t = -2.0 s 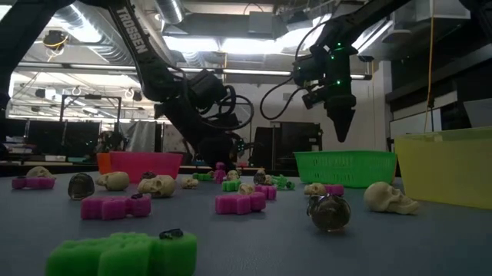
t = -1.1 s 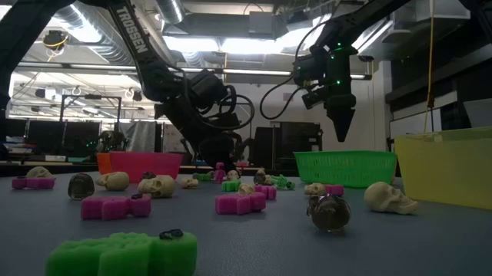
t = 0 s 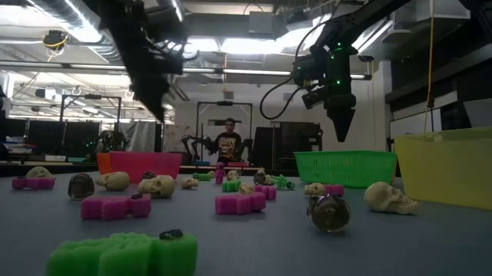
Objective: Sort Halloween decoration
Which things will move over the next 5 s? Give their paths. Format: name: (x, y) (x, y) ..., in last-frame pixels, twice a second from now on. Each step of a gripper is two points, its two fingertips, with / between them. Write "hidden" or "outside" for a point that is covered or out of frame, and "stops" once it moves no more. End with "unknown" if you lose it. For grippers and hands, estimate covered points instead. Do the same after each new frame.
robot's left gripper: (161, 120)/(161, 121) (139, 122)/(139, 123) (138, 120)/(139, 125) (140, 124)/(142, 128) (119, 131)/(118, 129) (99, 125)/(87, 121) (57, 151)/(36, 150) (56, 157)/(35, 157) (51, 171)/(33, 174) (42, 181)/(24, 184) (40, 182)/(27, 184)

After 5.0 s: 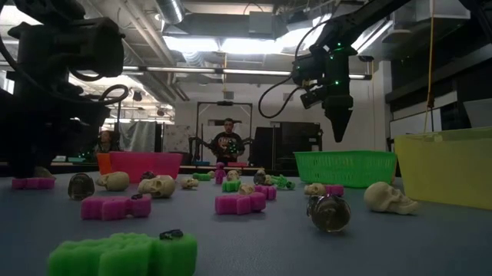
ivory toy skull: (39, 175) (39, 175) (55, 164) hidden hidden hidden hidden hidden hidden hidden hidden
robot's left gripper: (40, 182)/(27, 184) (36, 183)/(27, 184) (51, 173)/(44, 173) (109, 142)/(105, 141) (143, 133)/(143, 135) (150, 131)/(150, 133) (150, 130)/(151, 133) (152, 129)/(153, 132) (159, 126)/(160, 128) (159, 126)/(161, 128) (162, 125)/(164, 126)
robot's right gripper: (339, 142)/(338, 142) (339, 142)/(338, 142) (339, 142)/(338, 142) (337, 142)/(337, 142) (337, 142)/(336, 142) (337, 142)/(336, 142) (337, 142)/(337, 142) (338, 135)/(334, 133) (294, 120)/(288, 118) (276, 140)/(270, 139) (267, 164)/(257, 159)

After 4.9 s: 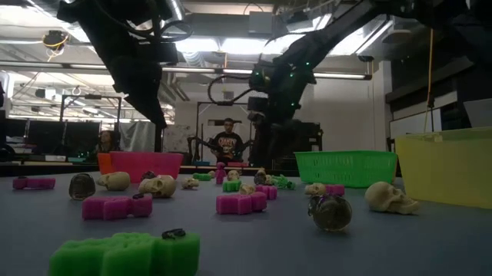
small ivory toy skull: (261, 172) (261, 172) (261, 172) (261, 172) (261, 173) (262, 173) (263, 174) (264, 174) (264, 173) (261, 170) (253, 158)
robot's left gripper: (162, 125)/(164, 126) (162, 125)/(164, 126) (164, 124)/(166, 125) (164, 124)/(166, 125) (164, 124)/(166, 125) (164, 124)/(166, 125) (164, 124)/(166, 125) (164, 124)/(166, 125) (164, 123)/(166, 125) (180, 82)/(181, 78) (177, 68)/(176, 62)
robot's right gripper: (268, 161)/(258, 157) (269, 176)/(257, 170) (269, 176)/(257, 171) (269, 176)/(257, 171) (264, 174)/(259, 171) (269, 176)/(264, 174) (270, 177)/(265, 175) (271, 177)/(266, 176) (270, 173)/(265, 171) (266, 171)/(260, 168) (264, 158)/(259, 156)

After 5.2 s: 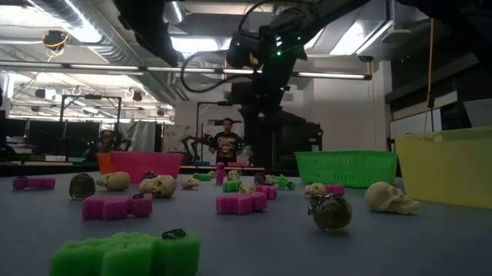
small ivory toy skull: (248, 150) (191, 129) (169, 132) hidden hidden hidden hidden hidden hidden hidden hidden
robot's left gripper: (176, 66)/(175, 60) (174, 63)/(171, 55) (168, 56)/(164, 47) (142, 54)/(139, 39) (133, 48)/(131, 31) (107, 35)/(101, 12) (15, 70)/outside outside outside outside outside
robot's right gripper: (250, 150)/(245, 147) (191, 124)/(187, 120) (173, 135)/(170, 130) (174, 138)/(169, 127) stops

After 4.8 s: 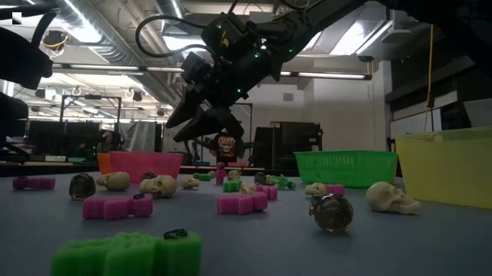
robot's left gripper: outside outside outside outside (59, 171)/(52, 171) (163, 131)/(162, 131) (174, 136)/(174, 139) (155, 141)/(154, 144) (149, 141)/(148, 146) stops
robot's right gripper: (176, 140)/(169, 127) (176, 140)/(169, 127) (176, 140)/(169, 127) (185, 142)/(180, 129) (200, 120)/(196, 109) (256, 110)/(249, 103) (284, 113)/(277, 110) (289, 106)/(282, 111) (300, 108)/(294, 114) (302, 105)/(294, 112) (330, 117)/(314, 124)

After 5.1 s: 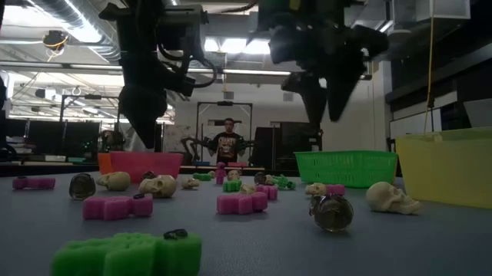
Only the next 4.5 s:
purple foam shape: (333, 190) (333, 190) (333, 190) (333, 190) (333, 190) (331, 190) (330, 190) (331, 183) (335, 150) (339, 123)
robot's right gripper: (335, 124)/(317, 130) (347, 123)/(314, 129) (348, 126)/(313, 131) (346, 178)/(313, 174) (347, 197)/(314, 190) (336, 195)/(321, 192) (332, 194)/(325, 192) (335, 192)/(328, 190) (339, 147)/(332, 147) (340, 114)/(335, 114)

